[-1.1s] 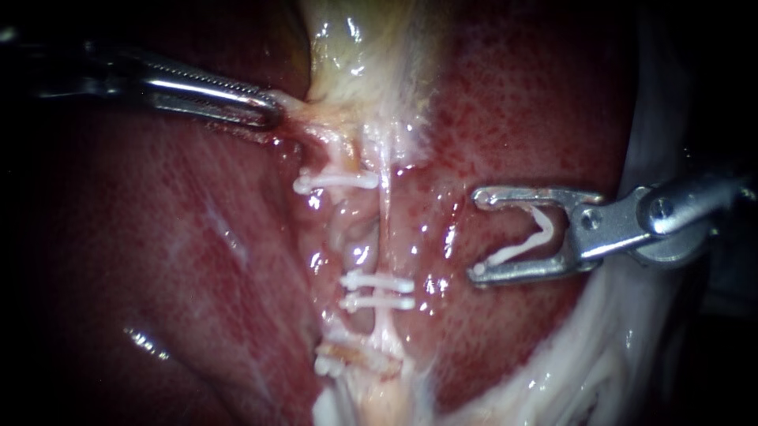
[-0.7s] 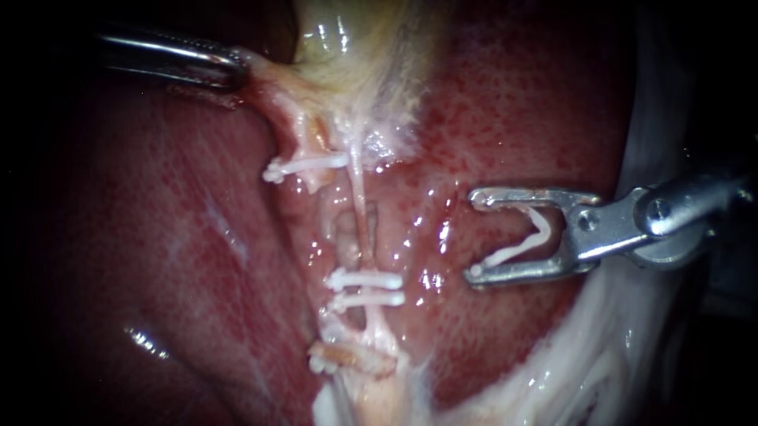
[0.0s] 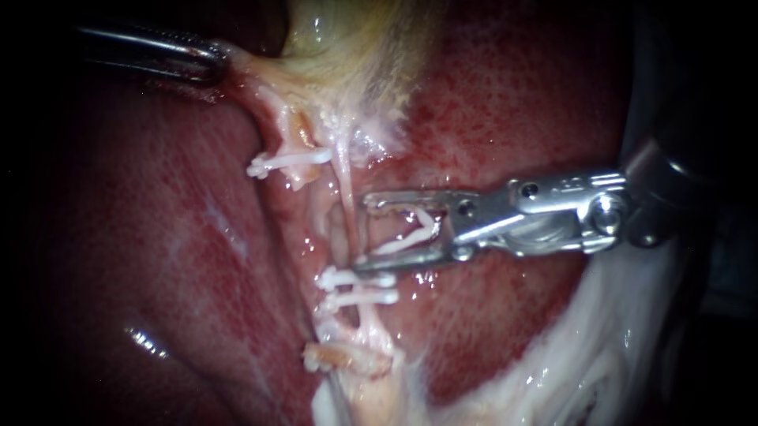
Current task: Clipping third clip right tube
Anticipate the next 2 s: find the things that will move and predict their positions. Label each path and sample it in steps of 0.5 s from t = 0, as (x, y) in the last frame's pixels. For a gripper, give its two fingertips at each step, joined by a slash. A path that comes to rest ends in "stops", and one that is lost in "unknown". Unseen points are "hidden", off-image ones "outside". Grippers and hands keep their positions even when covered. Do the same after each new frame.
white surgical clip: (402, 231) (367, 218) (352, 212) (349, 208) (346, 204)
right gripper: (366, 200)/(354, 266) (324, 192)/(319, 249) (297, 191)/(301, 243) (300, 196)/(301, 229) (303, 201)/(302, 215)

